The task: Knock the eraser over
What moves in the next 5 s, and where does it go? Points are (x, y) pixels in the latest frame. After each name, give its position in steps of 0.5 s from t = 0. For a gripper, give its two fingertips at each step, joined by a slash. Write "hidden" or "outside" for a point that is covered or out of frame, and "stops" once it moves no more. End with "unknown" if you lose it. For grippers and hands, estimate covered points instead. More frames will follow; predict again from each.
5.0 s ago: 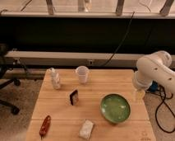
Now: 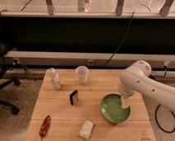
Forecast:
robot's right gripper: (124, 107)/(116, 87) (121, 106)/(113, 87) (119, 105)/(110, 86) (117, 104)/(108, 86) (113, 100)/(106, 87) (106, 95)/(104, 91) (101, 95)/(99, 92) (97, 95)/(95, 92) (95, 96)/(93, 92) (92, 96)/(90, 92) (88, 96)/(87, 93)

